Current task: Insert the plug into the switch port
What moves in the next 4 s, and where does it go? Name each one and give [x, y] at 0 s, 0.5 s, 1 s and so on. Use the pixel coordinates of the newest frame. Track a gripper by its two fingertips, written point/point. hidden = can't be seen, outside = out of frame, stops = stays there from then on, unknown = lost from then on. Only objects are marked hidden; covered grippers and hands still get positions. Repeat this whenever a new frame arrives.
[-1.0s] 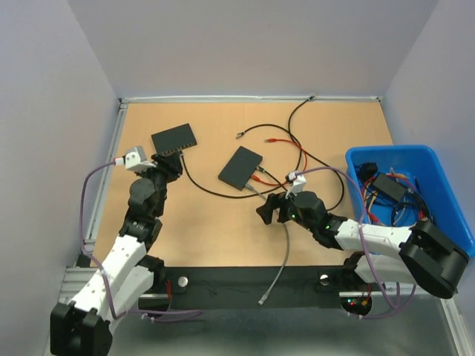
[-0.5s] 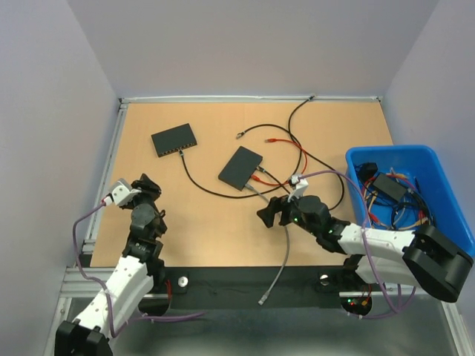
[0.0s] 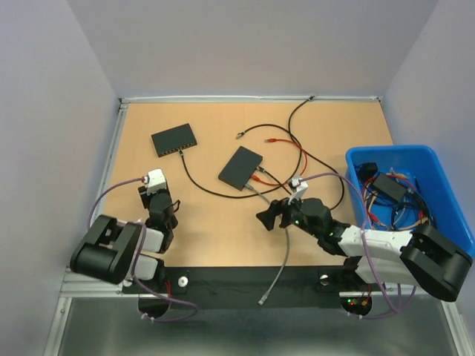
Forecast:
blue plastic bin of cables: [409, 200] [409, 200] [409, 200] [410, 200] [414, 200] [418, 201] stops
robot's left gripper: [144, 187]/[155, 184] [146, 187]/[166, 184] [145, 187]/[168, 184] [145, 187]/[168, 184] [145, 186]/[168, 183] [145, 185]/[168, 182] [145, 183]/[168, 180] [145, 183]/[168, 180] [142, 173]/[165, 168]
robot's right gripper: [256, 214]/[273, 206] [254, 217]/[270, 208] [250, 199]/[268, 187] [289, 175]/[314, 167] [316, 171]/[341, 171] [318, 169]/[340, 169] [313, 170]/[334, 168] stops

